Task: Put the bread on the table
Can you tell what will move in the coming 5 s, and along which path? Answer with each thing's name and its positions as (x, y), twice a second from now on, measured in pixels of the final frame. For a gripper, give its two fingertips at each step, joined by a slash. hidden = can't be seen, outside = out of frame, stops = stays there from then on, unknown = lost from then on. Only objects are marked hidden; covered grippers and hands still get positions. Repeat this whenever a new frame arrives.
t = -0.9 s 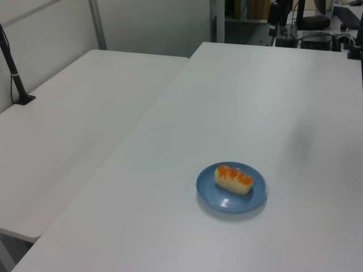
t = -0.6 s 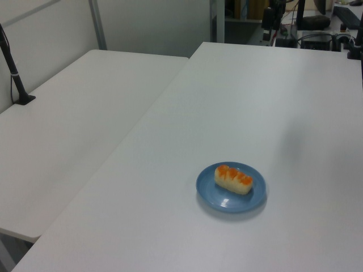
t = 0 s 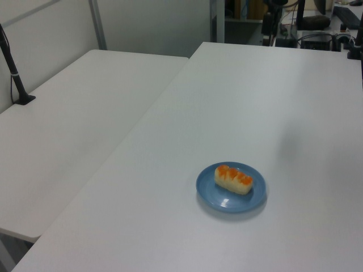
bread roll: (234, 180) (234, 180) (234, 180) (234, 180) (234, 180) (233, 180) (226, 169) (213, 139) (210, 133) stops
gripper: (273, 35)/(266, 46) (262, 64)/(260, 77) (261, 105)/(258, 119) (248, 153)/(240, 171) (240, 163)/(229, 180) (239, 171)/(230, 190) (229, 176)/(225, 182) (212, 126)/(208, 131) (211, 129)/(209, 134) (211, 125)/(207, 136) (227, 82)/(217, 93)

